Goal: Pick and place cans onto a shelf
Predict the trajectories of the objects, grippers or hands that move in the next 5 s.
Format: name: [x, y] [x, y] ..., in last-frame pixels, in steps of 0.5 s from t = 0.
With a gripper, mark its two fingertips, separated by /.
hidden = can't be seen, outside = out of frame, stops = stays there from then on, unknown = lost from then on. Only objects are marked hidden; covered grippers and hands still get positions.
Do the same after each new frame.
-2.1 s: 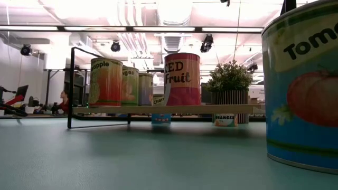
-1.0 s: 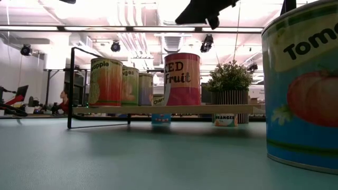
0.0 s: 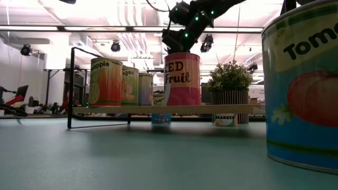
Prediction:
blue cherries can: [162, 109] [162, 109] [162, 109] [162, 109] [162, 109] [160, 109] [168, 80] [178, 109] [195, 112] [202, 113] [204, 113]
robot's right gripper: [165, 67]/[165, 67] [165, 75]/[166, 75] [161, 80]/[164, 80] [161, 88]/[165, 88] [162, 97]/[167, 96] [163, 97]/[167, 97] [166, 68]/[171, 69] [164, 54]/[167, 57] [169, 43]/[173, 47] [177, 64]/[183, 65] [182, 77]/[186, 77]

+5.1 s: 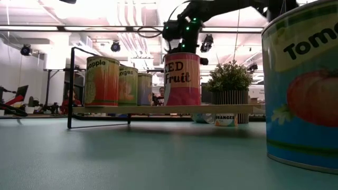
blue cherries can: [204, 113] [204, 113] [204, 113] [204, 113] [203, 113] [200, 113] [199, 113] [197, 113] [193, 106] [184, 74] [174, 43]
robot's right gripper: [183, 80]/[187, 80] [184, 90]/[192, 88] [184, 94]/[196, 90] [194, 107]/[205, 100] [194, 112]/[204, 106] [186, 104]/[196, 100] [194, 115]/[204, 108] [189, 116]/[198, 110] [186, 110]/[195, 105] [170, 66]/[180, 66] [164, 32]/[175, 38]

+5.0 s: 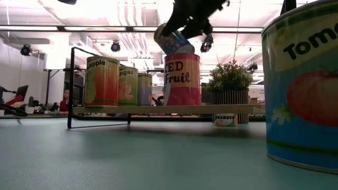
blue cherries can: [174, 43] [172, 37] [167, 23] [170, 19] [174, 26] [179, 33] [181, 35] [181, 35] [182, 37] [181, 36] [179, 32]
robot's left gripper: outside outside outside outside outside [160, 15]/[174, 7] [159, 16]/[174, 7] [158, 18]/[177, 7] [170, 24]/[190, 11] [165, 23]/[185, 13] [169, 24]/[188, 13]
robot's right gripper: [164, 32]/[175, 38] [165, 28]/[172, 36] [164, 7]/[170, 15] [166, 2]/[173, 4] [169, 15]/[178, 10] [173, 25]/[182, 18] [174, 27]/[183, 17] [174, 27]/[183, 17] [175, 27]/[183, 18] [174, 28]/[182, 18] [172, 23]/[180, 13]

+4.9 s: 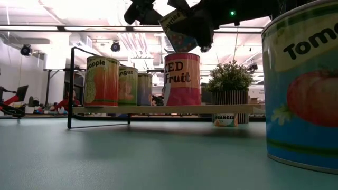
blue cherries can: [178, 32] [180, 33] [170, 29] [161, 26] [152, 22] [147, 44] [145, 59] [141, 71] [142, 71] [141, 69] [139, 74]
robot's left gripper: [170, 23]/[189, 11] [171, 25]/[187, 15] [171, 24]/[187, 14] [164, 15]/[179, 9] [152, 17]/[165, 4] [149, 40]/[162, 31] [147, 52]/[162, 47] [143, 63]/[158, 59] [144, 63]/[159, 60] [143, 62]/[159, 58] [142, 62]/[160, 57]
robot's right gripper: [172, 22]/[180, 13] [172, 23]/[180, 14] [171, 21]/[180, 12] [174, 10]/[185, 6] outside outside outside stops

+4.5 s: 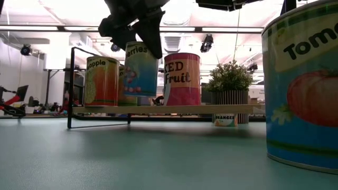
blue cherries can: [141, 69] [139, 74] [137, 78] stops
robot's left gripper: [143, 62]/[159, 58] [142, 62]/[160, 57] [156, 30]/[171, 17] [146, 23]/[146, 18] [145, 44]/[145, 44] [140, 58]/[140, 58] [141, 58]/[141, 58] [137, 27]/[137, 27] outside outside outside
robot's right gripper: outside outside outside outside outside outside outside outside/[199, 1] outside outside [194, 34]/[211, 43]

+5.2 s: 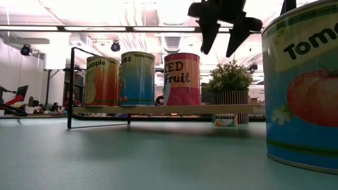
short oranges can: [226, 116] [226, 116] [226, 116] [226, 116] [225, 115] [222, 113] [215, 92] [218, 68] [234, 70] [240, 79] [240, 78]
robot's right gripper: [207, 50]/[227, 54] [212, 70]/[232, 68] [216, 91]/[234, 88] [214, 102]/[233, 100] [217, 108]/[235, 106] [218, 110]/[233, 109] [209, 90]/[223, 90] [203, 53]/[216, 62] [230, 49]/[238, 61] [237, 64]/[243, 74] [234, 63]/[242, 73]

